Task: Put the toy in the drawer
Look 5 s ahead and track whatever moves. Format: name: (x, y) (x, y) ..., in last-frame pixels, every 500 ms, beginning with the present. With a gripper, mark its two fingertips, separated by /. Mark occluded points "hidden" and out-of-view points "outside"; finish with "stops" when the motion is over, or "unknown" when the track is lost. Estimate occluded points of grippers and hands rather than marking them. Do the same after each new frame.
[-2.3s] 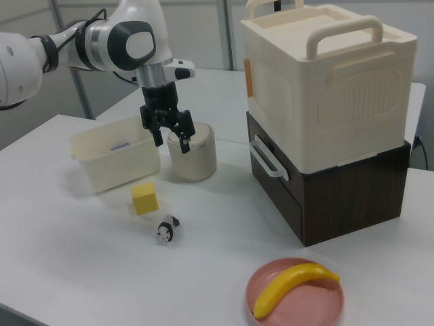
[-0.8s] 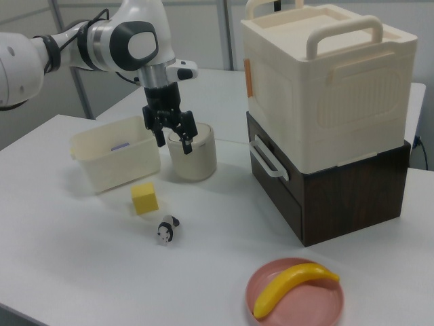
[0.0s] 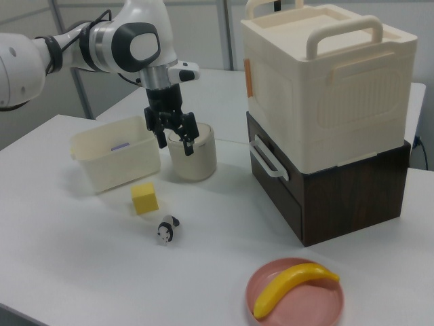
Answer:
gripper: (189, 155)/(165, 149) (190, 156)/(166, 149) (191, 156)/(167, 149) (179, 145)/(154, 138) (126, 112)/(99, 108) (136, 134)/(110, 128) (138, 135)/(112, 128) (138, 133)/(112, 126) (138, 132)/(112, 125) (135, 137)/(109, 129) (155, 137)/(129, 127)

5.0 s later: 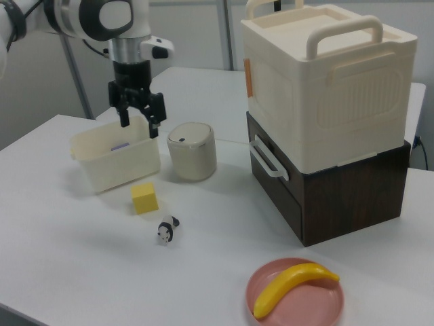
gripper: (154, 137)/(128, 127) (154, 133)/(127, 122) (151, 136)/(124, 126) (151, 137)/(124, 127) (131, 139)/(103, 130) (133, 137)/(106, 127) (159, 134)/(132, 124) (169, 132)/(142, 122) (175, 138)/(148, 130) stops

